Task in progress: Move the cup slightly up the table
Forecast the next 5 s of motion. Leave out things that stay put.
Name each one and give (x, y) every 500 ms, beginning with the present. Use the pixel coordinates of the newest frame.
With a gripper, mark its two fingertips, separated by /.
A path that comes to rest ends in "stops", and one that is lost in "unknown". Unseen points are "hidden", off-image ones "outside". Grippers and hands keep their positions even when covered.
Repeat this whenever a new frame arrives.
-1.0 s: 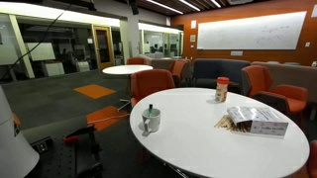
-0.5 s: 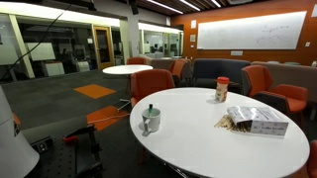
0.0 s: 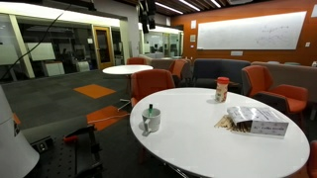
white mug: (152, 121) (152, 121) (152, 121) (152, 121) (152, 121) (152, 121) (152, 121) (152, 122) (155, 122) (169, 116) (178, 112)
green marker: (150, 115) (150, 115) (150, 115) (150, 115) (150, 116) (151, 116) (151, 116) (152, 117) (156, 116) (170, 110) (180, 106)
gripper: (153, 30)/(147, 33) (147, 73)/(137, 68) (144, 98)/(131, 94) (146, 112)/(131, 109) (148, 117)/(134, 116) (149, 114)/(133, 114) (146, 119)/(139, 119) (145, 120)/(145, 120) (147, 120)/(147, 120) (161, 114)/(161, 114) (174, 106)/(174, 106)

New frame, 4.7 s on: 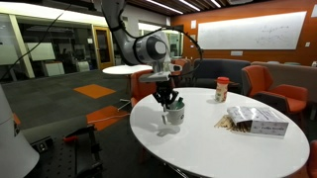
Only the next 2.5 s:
white mug: (174, 114) (180, 111) (186, 109) (188, 113) stops
green marker: (176, 108) (183, 106) (189, 105) (192, 111) stops
gripper: (167, 111)/(167, 111) (176, 105)/(176, 105) (180, 105)/(180, 105) (185, 110)/(183, 110) (188, 101)/(181, 98) (185, 82)/(176, 80)

